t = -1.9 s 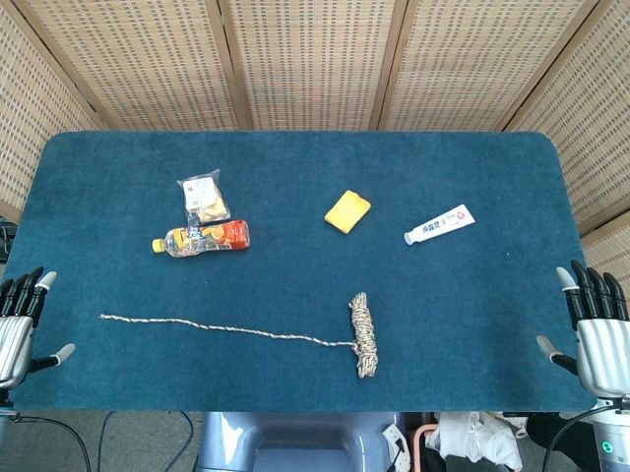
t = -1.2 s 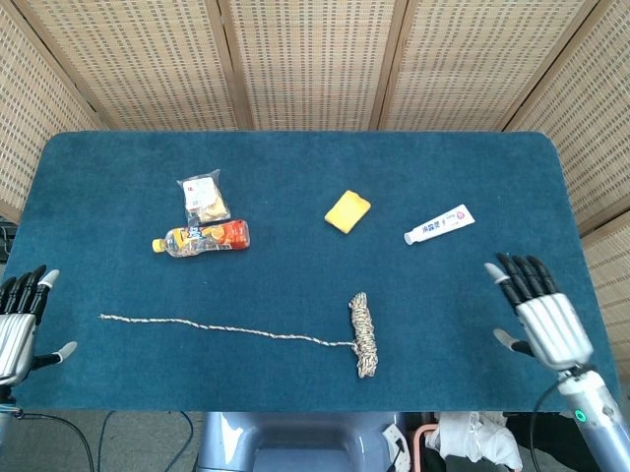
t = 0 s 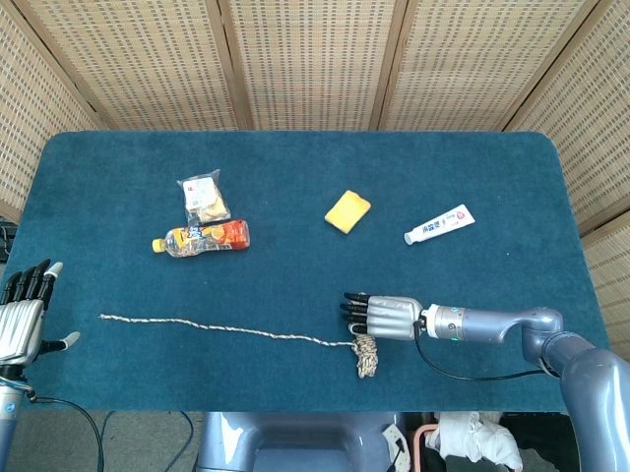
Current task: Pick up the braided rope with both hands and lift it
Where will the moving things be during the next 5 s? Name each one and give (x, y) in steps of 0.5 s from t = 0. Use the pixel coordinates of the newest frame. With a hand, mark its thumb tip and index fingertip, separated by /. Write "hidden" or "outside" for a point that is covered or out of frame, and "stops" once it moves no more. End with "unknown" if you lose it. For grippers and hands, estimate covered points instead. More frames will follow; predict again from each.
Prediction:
braided rope: (320, 334) (331, 332) (333, 334) (337, 330) (343, 324) (345, 323) (346, 323) (346, 323) (346, 323) (338, 310) (317, 272)
left robot hand: (79, 334)/(61, 264) (80, 334)/(63, 265) (82, 336)/(67, 266) (111, 335)/(110, 274) (157, 330)/(167, 292) (177, 325)/(182, 307) (172, 320)/(173, 312) (173, 318)/(173, 314) (171, 316)/(170, 313) (160, 304)/(159, 301) (146, 291)/(146, 287)
right robot hand: (354, 331)/(349, 327) (363, 335)/(356, 331) (365, 337)/(358, 333) (371, 329)/(362, 324) (378, 320)/(368, 313) (381, 318)/(371, 311) (381, 318)/(371, 311) (381, 318)/(371, 311) (381, 319)/(371, 312) (377, 309)/(365, 298) (365, 278)/(348, 252)

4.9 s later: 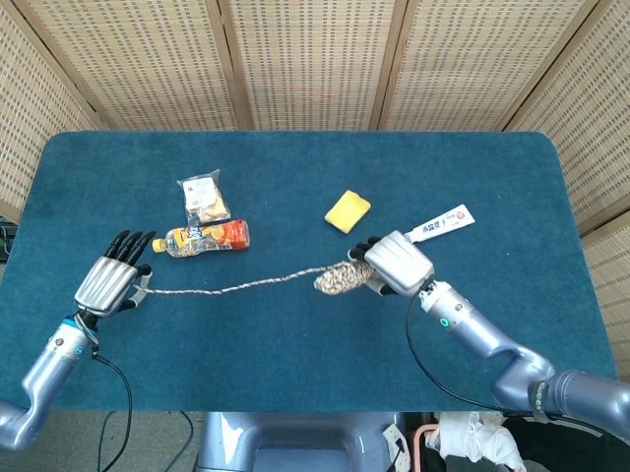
braided rope: (319, 276) (308, 256) (293, 246) (281, 249) (277, 253) (284, 247) (290, 242) (283, 247) (278, 248) (287, 228) (302, 207)
left robot hand: (144, 291)/(143, 287) (157, 292)/(157, 288) (181, 284)/(182, 280) (215, 267)/(214, 262) (255, 229)/(253, 224) (280, 213)/(277, 208) (305, 229)/(301, 224) (312, 210)/(307, 205) (281, 175)/(276, 172) (232, 174)/(227, 171) (207, 211)/(205, 206)
right robot hand: (369, 282)/(350, 257) (351, 261)/(340, 233) (329, 253)/(322, 223) (308, 259)/(300, 229) (296, 271)/(286, 242) (300, 268)/(291, 239) (302, 262)/(293, 232) (288, 267)/(279, 238) (282, 271)/(274, 240) (300, 253)/(294, 218) (322, 228)/(321, 191)

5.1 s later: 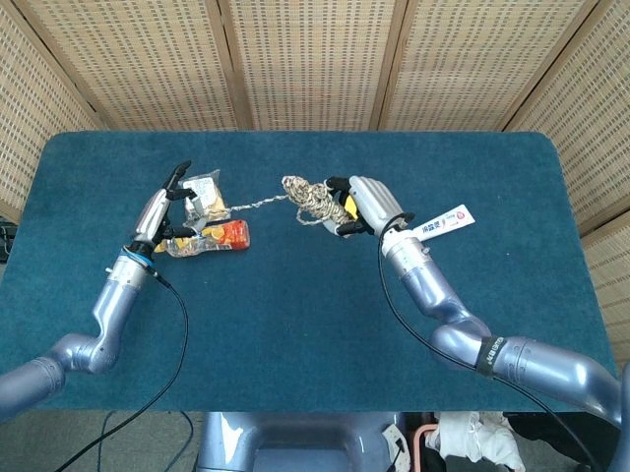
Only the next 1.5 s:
braided rope: (305, 203) (317, 196) (317, 202) (321, 211)
left robot hand: (204, 220)/(202, 214) (207, 249)/(204, 244) (198, 254)/(195, 236) (165, 264)/(164, 193)
right robot hand: (326, 222)/(327, 186) (341, 215)/(342, 179) (340, 218)/(339, 182) (337, 223)/(334, 187)

